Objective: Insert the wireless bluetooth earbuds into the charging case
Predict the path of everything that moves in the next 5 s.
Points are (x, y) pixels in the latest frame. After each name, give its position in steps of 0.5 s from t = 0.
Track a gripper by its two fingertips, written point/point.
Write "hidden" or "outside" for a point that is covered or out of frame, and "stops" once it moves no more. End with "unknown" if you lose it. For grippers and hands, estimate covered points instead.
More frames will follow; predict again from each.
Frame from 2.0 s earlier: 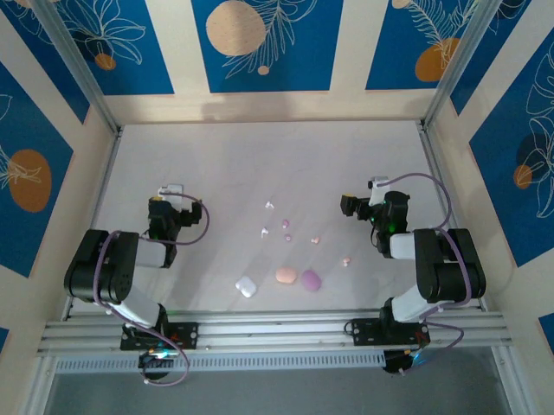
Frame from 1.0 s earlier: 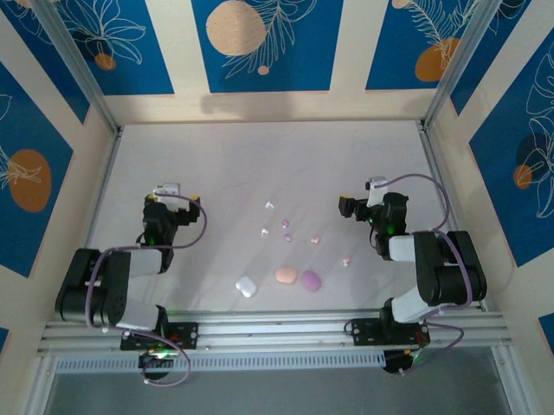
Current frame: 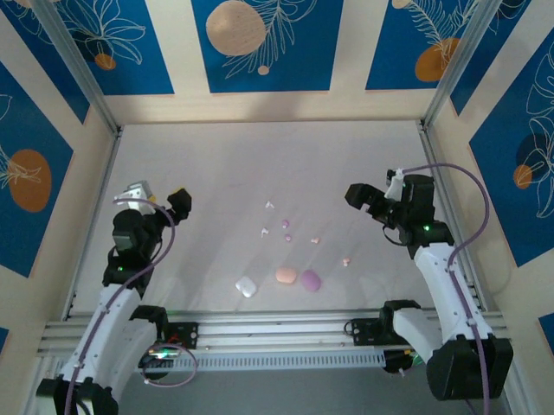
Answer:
purple charging case: (311, 280) (311, 280) (311, 280) (311, 280) (311, 280) (311, 280) (311, 280) hidden (295, 246) (282, 239) (273, 232)
robot's left gripper: (155, 196)/(182, 188) (201, 223)/(224, 217) (221, 241)/(246, 239) (226, 236)/(251, 236) (230, 230)/(256, 232) (225, 225)/(252, 228) (224, 225)/(251, 228) (223, 225)/(250, 228) (217, 224)/(243, 225) (246, 214)/(260, 217) (261, 223)/(272, 226)
robot's right gripper: (348, 191)/(370, 202) (318, 233)/(337, 239) (312, 245)/(331, 249) (321, 254)/(340, 258) (313, 264)/(332, 267) (302, 275)/(323, 273) (300, 287)/(319, 282) (304, 286)/(319, 281) (304, 273)/(315, 267) (277, 246)/(283, 234) (269, 238)/(275, 226)

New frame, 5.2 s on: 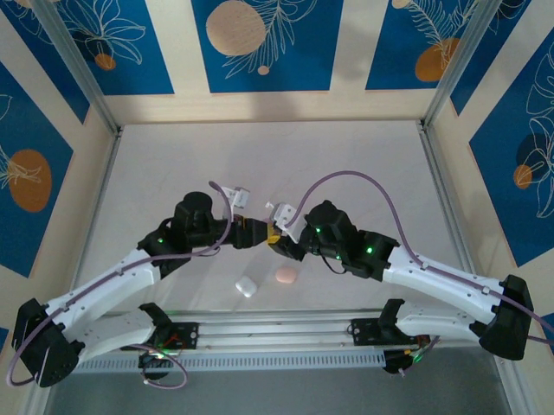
purple charging case: (273, 230) (266, 220) (268, 216) (268, 215) (269, 214) (271, 210) (273, 210) (274, 220) stops
robot's left gripper: (266, 227)/(274, 229) (262, 219)/(265, 219) (263, 215)/(265, 214) (264, 215)/(266, 213) (264, 214)/(266, 213) (264, 213)/(266, 212) (247, 208)/(258, 227) (266, 213)/(272, 235) (271, 219)/(273, 230) stops
robot's right gripper: (269, 237)/(275, 225) (273, 236)/(283, 216) (271, 227)/(278, 206) (268, 224)/(272, 207) (268, 222)/(272, 207) (268, 221)/(271, 207) (277, 219)/(277, 208) (277, 229)/(276, 218) stops

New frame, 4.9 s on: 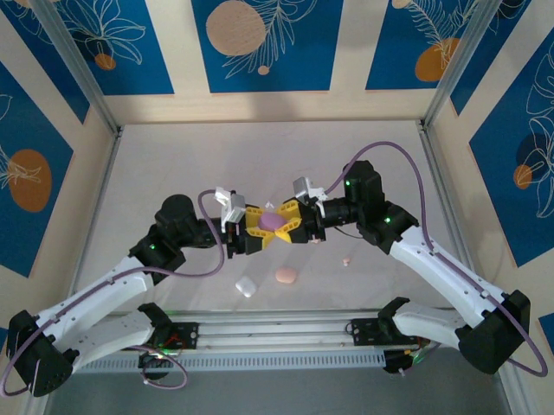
purple charging case: (273, 221) (273, 222) (273, 219) (272, 218) (271, 219) (270, 219) (269, 218) (266, 218) (257, 217) (251, 216) (244, 215)
robot's left gripper: (272, 221)/(274, 234) (271, 223)/(273, 234) (271, 223)/(272, 234) (270, 224)/(272, 234) (271, 225)/(272, 235) (271, 220)/(273, 237) (272, 221)/(274, 235) (272, 224)/(274, 233) (258, 222)/(263, 231) (242, 216)/(248, 225) (241, 219)/(247, 227)
robot's right gripper: (276, 230)/(275, 218) (277, 233)/(275, 217) (275, 220)/(276, 207) (273, 220)/(274, 210) (271, 215)/(271, 208) (270, 212)/(270, 209) (268, 211)/(269, 208) (270, 213)/(273, 198) (297, 182)/(307, 178) (292, 229)/(299, 230) (290, 233)/(296, 234)

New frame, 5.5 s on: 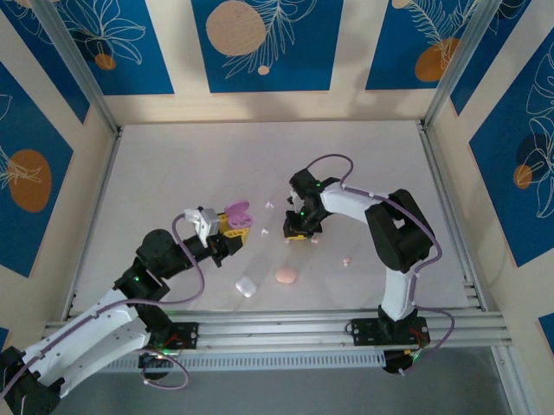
purple earbud: (287, 240) (283, 244) (279, 250) (278, 251) (277, 252) (276, 253) (283, 251) stops
robot's right gripper: (288, 237)/(294, 237) (284, 241)/(291, 241) (278, 246)/(287, 246) (275, 251)/(286, 249) (274, 248)/(283, 247) (275, 250)/(283, 248) (285, 245)/(293, 245) (282, 245)/(292, 244) (285, 253)/(295, 252) (291, 253)/(299, 252) (277, 243)/(288, 239)

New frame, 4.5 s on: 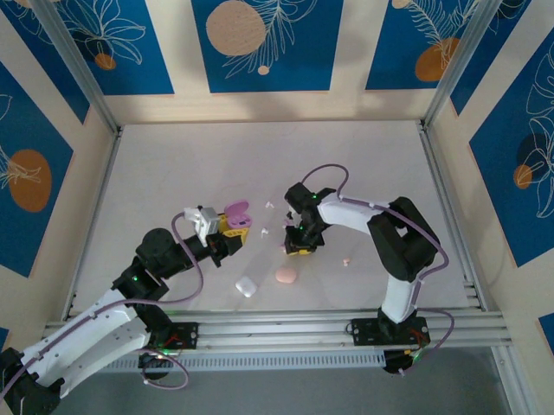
purple earbud: (284, 249) (284, 249) (285, 250) (292, 246) (293, 248) (296, 251) (283, 256) (283, 256) (282, 257) (283, 256) (285, 241)
robot's right gripper: (291, 253)/(299, 252) (277, 243)/(288, 239) (279, 249)/(286, 246) (288, 245)/(295, 245) (289, 245)/(296, 246) (289, 248)/(299, 249) (275, 254)/(284, 255) (279, 251)/(288, 251) stops

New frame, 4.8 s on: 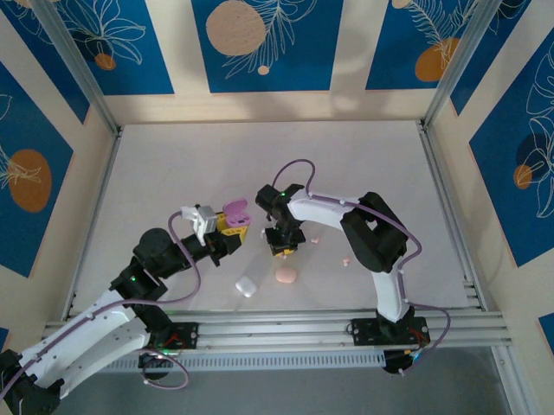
purple charging case: (236, 213) (237, 213) (248, 214) (257, 213) (264, 211) (264, 211) (264, 210) (264, 210) (264, 210) (258, 210) (249, 210)
purple earbud: (284, 256) (287, 220) (287, 215) (285, 213) (278, 216) (274, 212) (271, 214) (270, 214) (270, 215) (265, 214) (256, 213)
robot's left gripper: (240, 218)/(246, 226) (240, 217)/(246, 225) (248, 216)/(254, 225) (261, 215)/(266, 225) (266, 213)/(271, 223) (267, 214)/(271, 224) (267, 213)/(271, 223) (267, 213)/(271, 223) (267, 214)/(271, 223) (264, 213)/(268, 223) (251, 211)/(256, 221)
robot's right gripper: (279, 254)/(284, 253) (283, 214)/(285, 216) (285, 202)/(285, 205) (282, 209)/(282, 211) (276, 211)/(277, 212) (273, 206)/(274, 207) (270, 208)/(271, 209) (270, 208)/(272, 209) (270, 207)/(274, 207) (273, 206)/(279, 207) (300, 194)/(307, 196)

